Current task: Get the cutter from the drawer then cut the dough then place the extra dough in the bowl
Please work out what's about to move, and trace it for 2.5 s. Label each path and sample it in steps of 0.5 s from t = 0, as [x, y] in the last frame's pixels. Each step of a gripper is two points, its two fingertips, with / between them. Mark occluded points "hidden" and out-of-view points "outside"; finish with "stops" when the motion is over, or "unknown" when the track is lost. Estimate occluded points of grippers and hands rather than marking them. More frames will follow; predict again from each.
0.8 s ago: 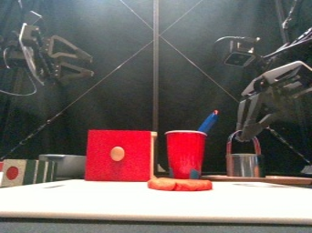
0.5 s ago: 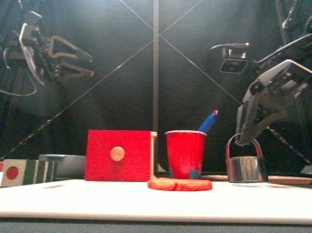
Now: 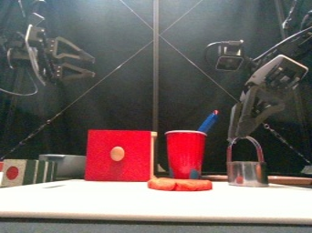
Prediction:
left gripper: [94, 61]/[95, 75] [122, 82]/[117, 94] [136, 115]/[130, 117] [140, 131]/[133, 131] [142, 138]/[133, 138] [142, 138]/[133, 138]
right gripper: [235, 139]/[230, 141] [203, 113]/[197, 110] [180, 129]/[175, 126] [140, 147]/[140, 144] [109, 158]/[115, 155] [105, 157]/[112, 154]

